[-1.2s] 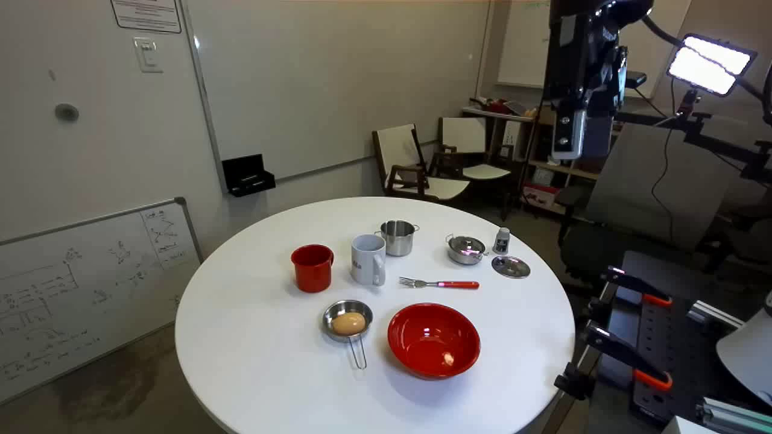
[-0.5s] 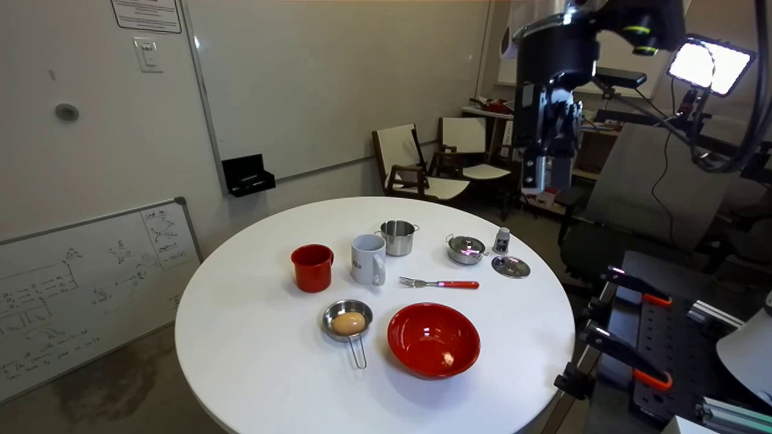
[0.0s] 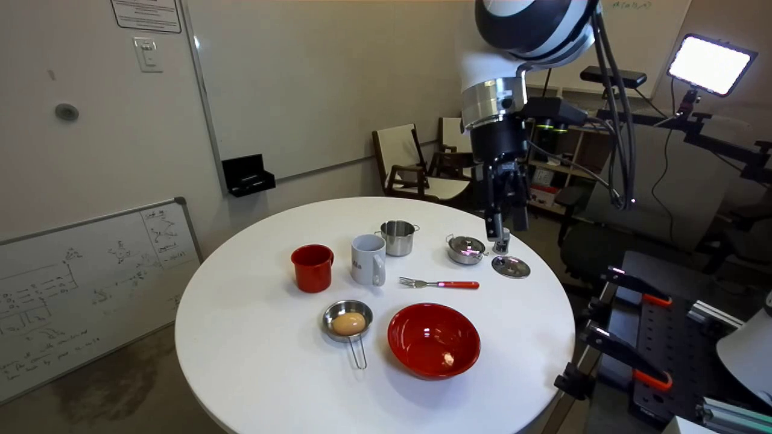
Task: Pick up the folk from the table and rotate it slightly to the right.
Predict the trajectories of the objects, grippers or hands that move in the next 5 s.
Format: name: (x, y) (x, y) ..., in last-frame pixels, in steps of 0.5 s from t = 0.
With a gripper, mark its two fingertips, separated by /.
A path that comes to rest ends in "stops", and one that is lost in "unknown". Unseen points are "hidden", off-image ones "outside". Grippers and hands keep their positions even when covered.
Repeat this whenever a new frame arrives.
gripper: (520, 230)/(497, 241) (508, 227)/(484, 237) (512, 233)/(497, 252) (475, 229)/(456, 243) (478, 232)/(459, 246) (490, 248)/(489, 265) (474, 257)/(480, 273) (465, 265)/(471, 281) (460, 270)/(464, 286) (460, 276)/(462, 293) (457, 280)/(457, 293)

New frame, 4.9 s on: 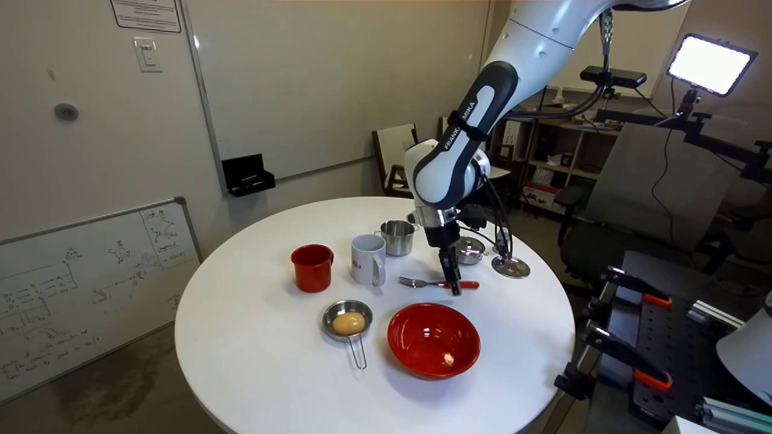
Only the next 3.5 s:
fork with red handle: (439, 283) (439, 284) (439, 282) (437, 270) (440, 267) (444, 270) stops
gripper: (457, 280)/(458, 294) (458, 286)/(458, 290) (458, 286)/(457, 290) (456, 275)/(453, 278) (455, 275)/(450, 277) (456, 282)/(449, 283) (447, 282)/(440, 281) (454, 280)/(430, 279)

